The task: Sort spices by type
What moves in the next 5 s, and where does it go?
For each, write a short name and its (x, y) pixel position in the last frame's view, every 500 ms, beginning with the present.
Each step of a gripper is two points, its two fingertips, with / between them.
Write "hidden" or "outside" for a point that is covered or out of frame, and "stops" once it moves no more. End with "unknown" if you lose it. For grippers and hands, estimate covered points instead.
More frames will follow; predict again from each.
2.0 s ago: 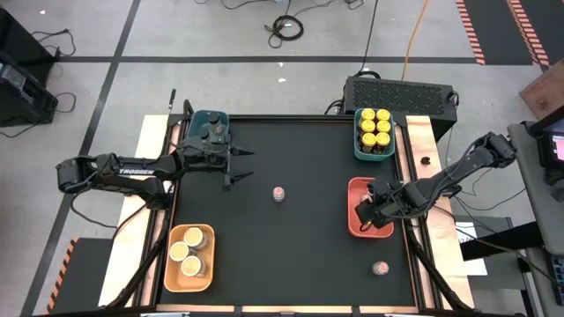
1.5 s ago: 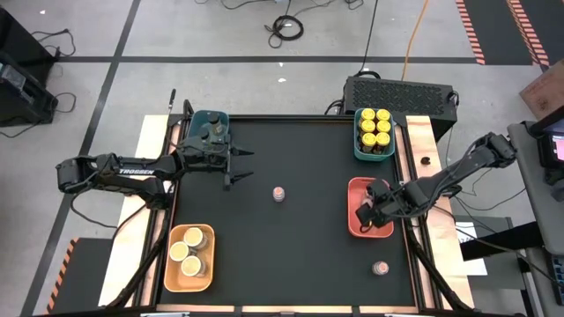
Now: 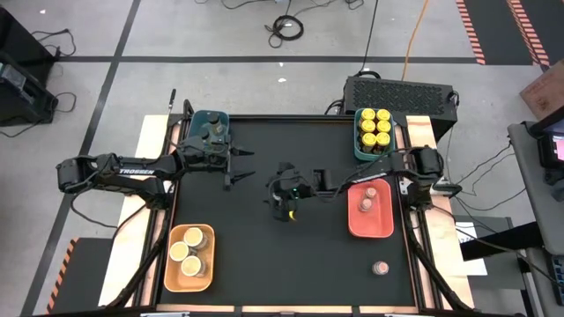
pink-capped spice jar: hidden (279, 194) (279, 194) (279, 194) (280, 194) (294, 194) (330, 203) (358, 209) (367, 211) (370, 213) (371, 214)
pink-capped spice jar: (365, 204) (365, 204) (365, 204) (365, 204) (365, 204) (365, 204) hidden (365, 204) (363, 202) (359, 197) (357, 195)
right gripper: (267, 203)/(267, 185) (271, 201)/(271, 184) (275, 201)/(274, 186) (276, 200)/(275, 188) (278, 199)/(277, 188) (291, 200)/(291, 189) (328, 209)/(331, 197) (354, 213)/(361, 203) (362, 215)/(371, 205) (364, 217)/(374, 207) (366, 217)/(375, 209)

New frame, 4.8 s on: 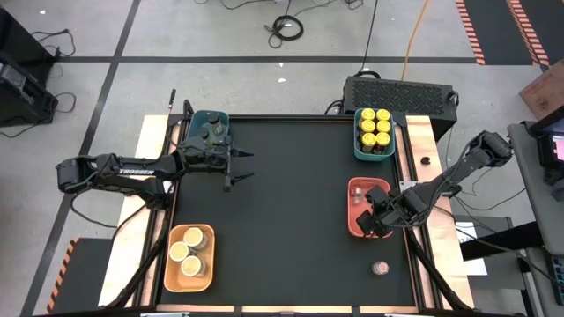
pink-capped spice jar: (371, 214) (373, 222) (374, 228) (375, 229) (375, 229) (374, 227) (372, 227) stops
right gripper: (366, 217)/(375, 209) (360, 216)/(373, 205) (355, 212)/(367, 198) (353, 208)/(361, 192) (351, 206)/(358, 189) (354, 206)/(359, 190) (355, 206)/(360, 191) (353, 204)/(358, 190) (349, 202)/(356, 190) (355, 204)/(361, 193) (356, 204)/(362, 192)

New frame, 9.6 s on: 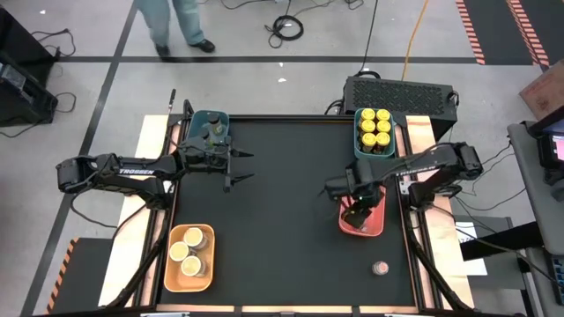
right gripper: (351, 210)/(367, 203) (362, 209)/(372, 199) (362, 213)/(371, 205) (362, 216)/(369, 209) (361, 216)/(370, 208) (359, 213)/(370, 204) (357, 213)/(368, 204) (353, 215)/(367, 208) (350, 217)/(365, 211) (348, 219)/(363, 213) (347, 220)/(361, 215)

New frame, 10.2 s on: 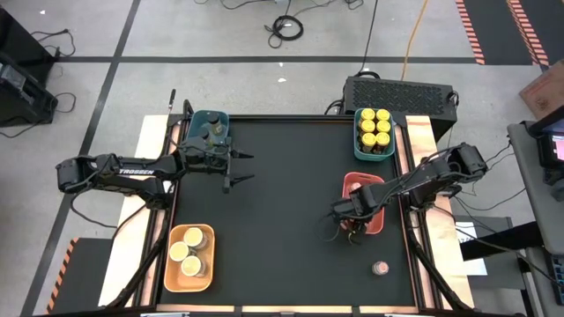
pink-capped spice jar: hidden hidden hidden (302, 190) (300, 203) (294, 204) (292, 205) stops
right gripper: (350, 223)/(360, 219) (347, 219)/(356, 215) (344, 215)/(353, 210) (300, 187)/(308, 195) (296, 200)/(306, 204) (292, 206)/(297, 200) (291, 211)/(297, 200) (293, 215)/(303, 203) (295, 219)/(308, 206) (294, 218)/(306, 207) (292, 217)/(303, 207)

